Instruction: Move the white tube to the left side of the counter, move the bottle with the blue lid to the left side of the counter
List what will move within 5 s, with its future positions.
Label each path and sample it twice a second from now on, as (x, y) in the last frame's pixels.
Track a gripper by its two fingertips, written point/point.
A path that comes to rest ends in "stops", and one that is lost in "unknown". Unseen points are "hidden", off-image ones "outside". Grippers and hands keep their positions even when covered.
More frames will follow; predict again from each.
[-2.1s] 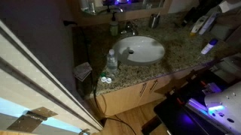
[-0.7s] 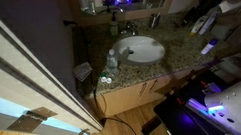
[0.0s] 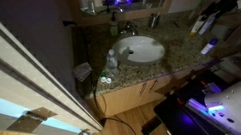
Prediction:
white tube: (209, 23) (209, 23) (209, 23) (209, 23) (209, 23) (209, 23) (209, 23) (208, 23) (207, 22) (214, 13) hidden
black robot gripper: (201, 19)/(215, 18) (202, 18)/(216, 17) (207, 11)/(223, 12) (217, 6)/(232, 9) (221, 4)/(236, 8) (222, 6)/(235, 10) (214, 8)/(221, 16) (213, 11)/(218, 16) (212, 14)/(215, 16) (220, 5)/(222, 7) outside

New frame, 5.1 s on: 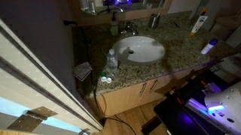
white tube: hidden hidden hidden (170, 4) (155, 9) (144, 12) (131, 16) (120, 21) (117, 24) (112, 28) (110, 28)
black robot gripper: outside outside outside outside outside outside outside (122, 8)/(125, 8) (118, 12)/(121, 12) (112, 17)/(115, 17) (110, 19)/(113, 19)

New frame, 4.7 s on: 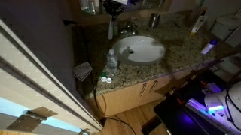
black robot gripper: (111, 18)/(114, 18) (110, 20)/(113, 20) (106, 17)/(114, 18) (104, 15)/(114, 16) outside outside outside outside (226, 7)/(238, 10) (230, 10)/(238, 15) (234, 12)/(237, 19)

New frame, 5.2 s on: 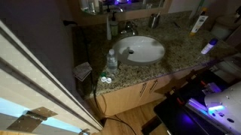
black robot gripper: (236, 13)/(237, 21) (233, 14)/(237, 21) (226, 15)/(238, 20) (225, 16)/(237, 20) (226, 22)/(236, 26) (223, 25)/(232, 34) (216, 30)/(222, 40) (213, 35)/(218, 44) (214, 39)/(220, 46) (214, 39)/(219, 46) (210, 39)/(216, 47)

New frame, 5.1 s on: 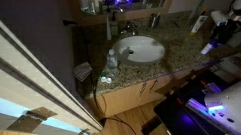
white bottle with blue lid: (209, 46) (209, 47) (209, 41) (210, 28) (203, 18) (186, 13) (175, 9) (161, 7) (140, 16) (127, 18) (122, 25)
black robot gripper: (210, 39)/(216, 47) (210, 40)/(215, 46) (211, 36)/(216, 40) (213, 21)/(218, 26) (206, 10)/(212, 15) (189, 5)/(195, 10) (181, 4)/(188, 8) outside (139, 7)/(147, 10) (125, 10)/(133, 12) (119, 18)/(126, 19)

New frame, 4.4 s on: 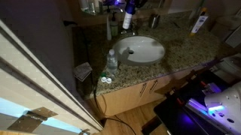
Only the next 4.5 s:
white bottle with blue lid: (128, 16) (123, 23) (117, 30) (113, 32) (110, 34) (107, 34) (104, 35) (104, 36) (105, 37) (105, 38)
black robot gripper: (126, 9)/(134, 11) (120, 16)/(127, 18) (115, 24)/(120, 25) (110, 27)/(116, 28) (107, 29)/(113, 30) (104, 30)/(110, 31) (101, 31)/(107, 31) (100, 29)/(106, 29) (98, 20)/(103, 21) (96, 14)/(101, 16)

